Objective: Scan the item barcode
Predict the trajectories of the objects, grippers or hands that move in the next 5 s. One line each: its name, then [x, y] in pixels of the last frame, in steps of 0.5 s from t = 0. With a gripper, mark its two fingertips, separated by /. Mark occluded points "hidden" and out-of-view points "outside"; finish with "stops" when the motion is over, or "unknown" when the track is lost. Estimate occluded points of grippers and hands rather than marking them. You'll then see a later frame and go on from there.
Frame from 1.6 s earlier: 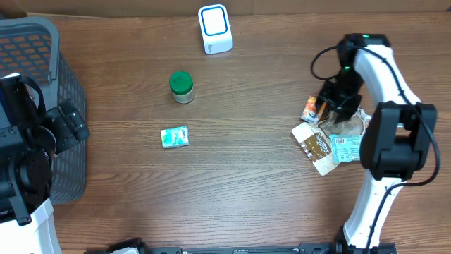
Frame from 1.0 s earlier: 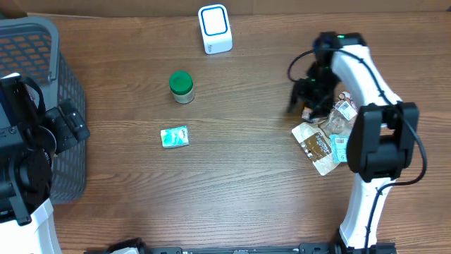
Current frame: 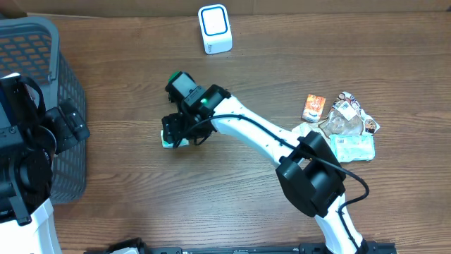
small teal tissue pack: [175, 137] [176, 138] [177, 139] [184, 147] [190, 155] [190, 155] [191, 150] [191, 148] [184, 151] [182, 153] [180, 154]
robot's right gripper: [167, 139]/[189, 135] [157, 127]/[174, 125] [146, 133]/[168, 128] [176, 146]/[202, 141] [191, 154]/[197, 152] [192, 177]/[192, 177] [211, 132]/[211, 131] [219, 134]/[221, 133] [193, 145]/[196, 144] [191, 149]/[211, 143] [186, 166]/[200, 164]

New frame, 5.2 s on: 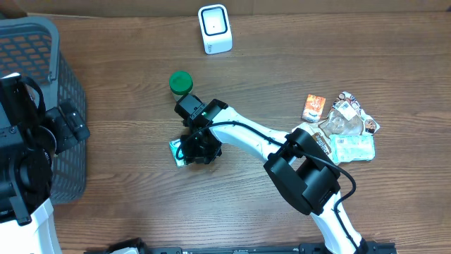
small teal tissue pack: [180, 152] [190, 150] [202, 96] [244, 62] [245, 68] [235, 96] [245, 41] hidden [219, 13] [219, 16] [229, 37]
robot's right gripper: [187, 164]/[197, 163] [200, 161]/[200, 161] [211, 112]/[211, 112] [249, 82]/[249, 82] [248, 88]/[248, 88] [246, 108]/[246, 108] [247, 20]/[247, 20] [231, 8]/[231, 8] [231, 18]/[231, 18] [232, 21]/[232, 21] [233, 50]/[233, 50]

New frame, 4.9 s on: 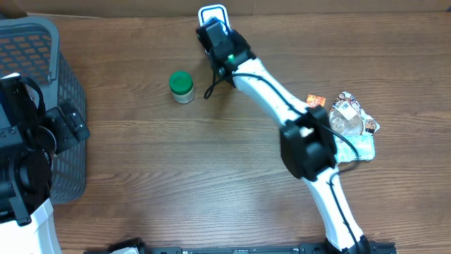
small teal tissue pack: [217, 28] [277, 73] [317, 107] [324, 112] stops
jar with green lid: [182, 87] [182, 87] [182, 87] [182, 87] [182, 87] [182, 87] [182, 87] hidden hidden hidden [214, 130]
robot's right gripper: [234, 46]/[234, 46] [288, 90]/[289, 90] [313, 115]/[335, 122] [288, 110]/[312, 116] [206, 85]/[239, 80] [173, 71]/[203, 63] [168, 87]/[196, 77] [167, 88]/[194, 73] [175, 87]/[192, 77] [189, 103]/[206, 92] [207, 136]/[215, 118]

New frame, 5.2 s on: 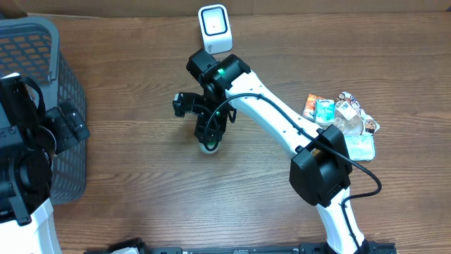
jar with green lid: [209, 138] [198, 145] [198, 145] [198, 145] [198, 145] [199, 145] [206, 151] hidden [208, 145] stops
robot's right gripper: [203, 143]/[206, 121] [202, 146]/[196, 115] [179, 132]/[207, 119] [189, 133]/[222, 136] [185, 139]/[218, 142] [188, 148]/[213, 147] [200, 162]/[213, 142] [210, 158]/[206, 134] [191, 150]/[207, 120] [199, 136]/[232, 136] [200, 143]/[233, 144]

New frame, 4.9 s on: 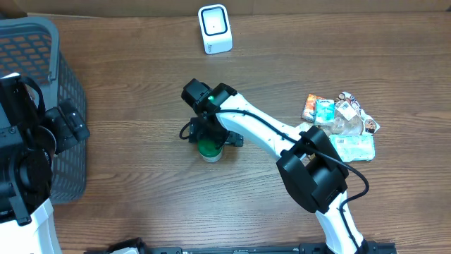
robot's right gripper: [199, 142]/[232, 143] [194, 147]/[227, 147] [201, 156]/[222, 153] [205, 156]/[218, 139] [213, 153]/[207, 131] [215, 168]/[205, 138] [190, 165]/[209, 138] [197, 153]/[230, 148] [197, 162]/[226, 156] [200, 162]/[224, 156] [199, 157]/[221, 150]

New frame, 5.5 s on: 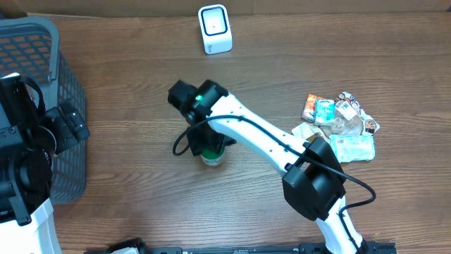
jar with green lid: [212, 150] [218, 122] [242, 96] [242, 85] [223, 99] hidden [211, 6] [217, 4] [215, 5] hidden hidden
robot's right gripper: [202, 153]/[224, 145] [209, 117]/[228, 115] [244, 90]/[249, 95] [247, 81]/[248, 85] [221, 99]/[228, 96] [204, 65]/[223, 54] [206, 22]/[222, 3] [216, 15]/outside [215, 17]/[224, 0] [212, 19]/[221, 2] [188, 49]/[197, 29]

